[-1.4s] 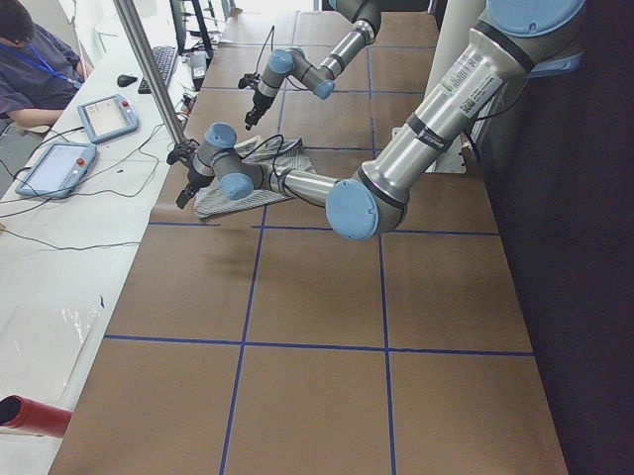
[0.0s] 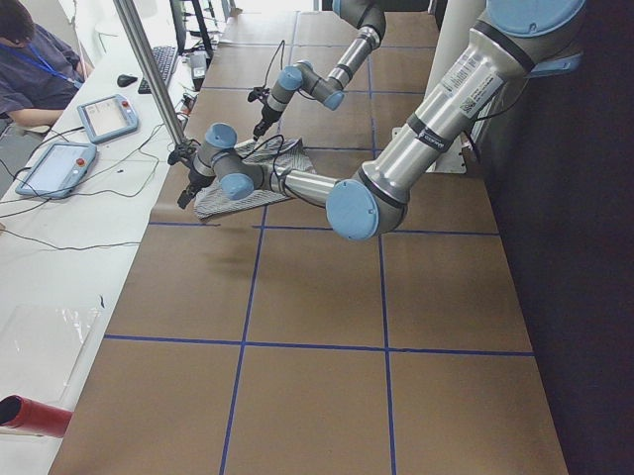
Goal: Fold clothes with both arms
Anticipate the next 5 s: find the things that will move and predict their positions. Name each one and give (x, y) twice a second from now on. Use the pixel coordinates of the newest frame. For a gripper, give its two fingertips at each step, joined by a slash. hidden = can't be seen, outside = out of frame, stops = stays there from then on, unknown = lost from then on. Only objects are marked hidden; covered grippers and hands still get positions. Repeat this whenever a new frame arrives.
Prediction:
striped shirt: (252, 176) (255, 172) (259, 169) (263, 164) (278, 155) stops
robot's right gripper: (255, 141)/(261, 136) (258, 141)/(260, 139) (260, 138)/(260, 138) (278, 129)/(279, 129) (296, 123)/(297, 122) (300, 120)/(302, 114) (319, 123)/(319, 110) (332, 133)/(327, 121) (332, 135)/(328, 124) (332, 134)/(329, 128) (332, 133)/(332, 133)

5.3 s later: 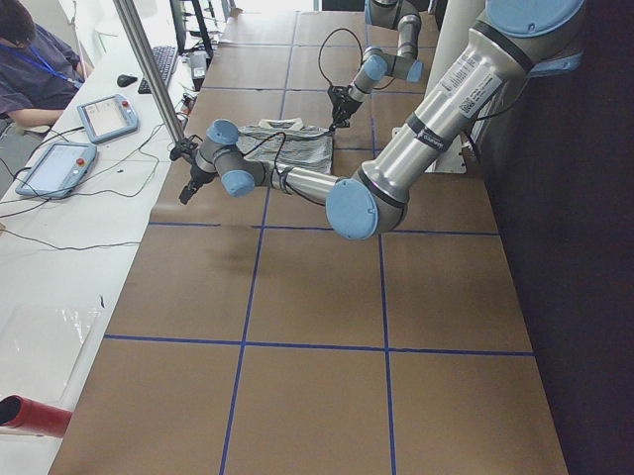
robot's left gripper: (184, 203)/(199, 187) (185, 203)/(200, 187) (185, 203)/(200, 187) (191, 197)/(205, 181) (232, 182)/(243, 162) (292, 165)/(293, 142) (326, 169)/(322, 152) (332, 174)/(328, 159) (333, 177)/(330, 163) stops
robot's right gripper: (331, 132)/(331, 132) (331, 123)/(331, 123) (337, 124)/(336, 120) (332, 116)/(329, 104) (325, 107)/(326, 100) (313, 98)/(320, 95) (308, 94)/(317, 92) stops

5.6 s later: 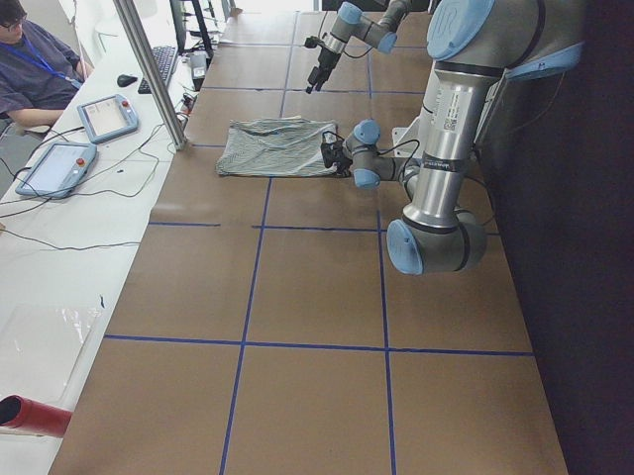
robot's right gripper: (308, 94)/(317, 92) (308, 95)/(317, 93) (308, 96)/(317, 94) (315, 105)/(324, 102) (319, 121)/(329, 117) (320, 130)/(330, 125) (323, 132)/(333, 127) (325, 134)/(335, 129) (326, 134)/(334, 130) (327, 134)/(332, 132) (329, 133)/(329, 133)

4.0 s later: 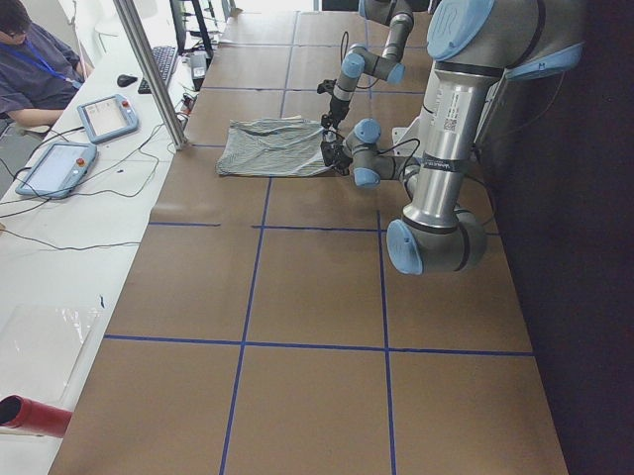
striped shirt: (279, 148) (279, 148) (279, 147) (285, 146) (293, 146) (296, 147) (292, 150) stops
robot's left gripper: (334, 168)/(333, 167) (334, 168)/(333, 167) (334, 167)/(334, 166) (342, 141)/(342, 141) (352, 123)/(352, 122) (322, 128)/(322, 128) (292, 135)/(291, 135) (272, 153)/(272, 152) (269, 161)/(269, 161) (267, 167)/(268, 156) (258, 175)/(264, 155)
robot's right gripper: (326, 134)/(334, 130) (327, 134)/(331, 132) (329, 133)/(329, 133) (332, 119)/(333, 118) (344, 100)/(345, 100) (325, 102)/(325, 102) (291, 110)/(292, 110) (275, 121)/(275, 121) (270, 127)/(271, 127) (267, 127)/(272, 126) (269, 133)/(280, 125)

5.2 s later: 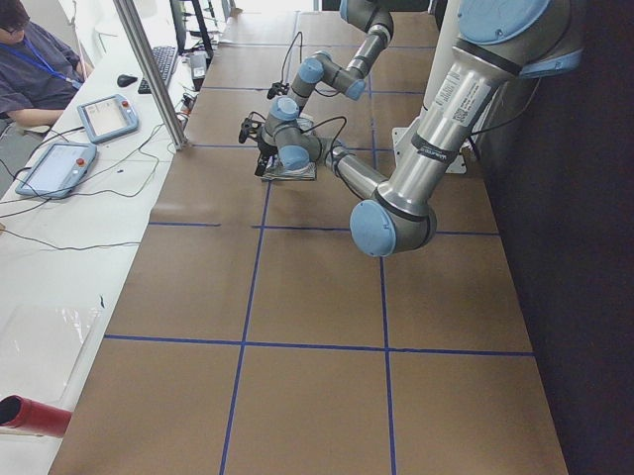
robot's left gripper: (258, 175)/(264, 156) (258, 175)/(264, 156) (258, 175)/(264, 156) (259, 177)/(265, 158) (270, 174)/(275, 156) (277, 175)/(281, 158) (272, 179)/(275, 162) (247, 186)/(251, 170) (225, 187)/(231, 171) (215, 183)/(225, 166) (216, 185)/(227, 167)
robot's right gripper: (275, 139)/(284, 128) (279, 144)/(284, 130) (266, 138)/(272, 124) (241, 122)/(250, 109) (235, 110)/(244, 98) (237, 108)/(247, 97) (237, 108)/(247, 97) (238, 108)/(247, 97) (241, 111)/(250, 100) (265, 115)/(272, 104) (289, 121)/(294, 111)

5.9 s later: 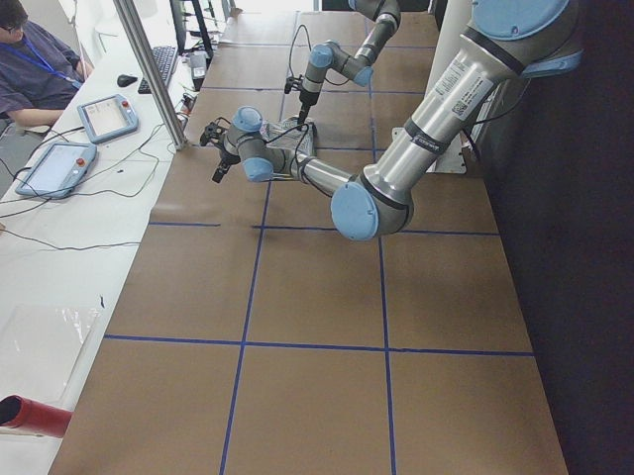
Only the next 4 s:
robot's left gripper: (217, 181)/(229, 164) (218, 184)/(230, 166) (225, 195)/(238, 177) (203, 241)/(224, 224) (214, 305)/(236, 281) (244, 347)/(259, 314) (266, 346)/(277, 312) (268, 343)/(278, 310) (264, 340)/(274, 307)
robot's right gripper: (299, 131)/(303, 120) (296, 128)/(300, 117) (280, 93)/(283, 82) (280, 42)/(278, 32) (305, 21)/(301, 12) (322, 19)/(320, 10) stops

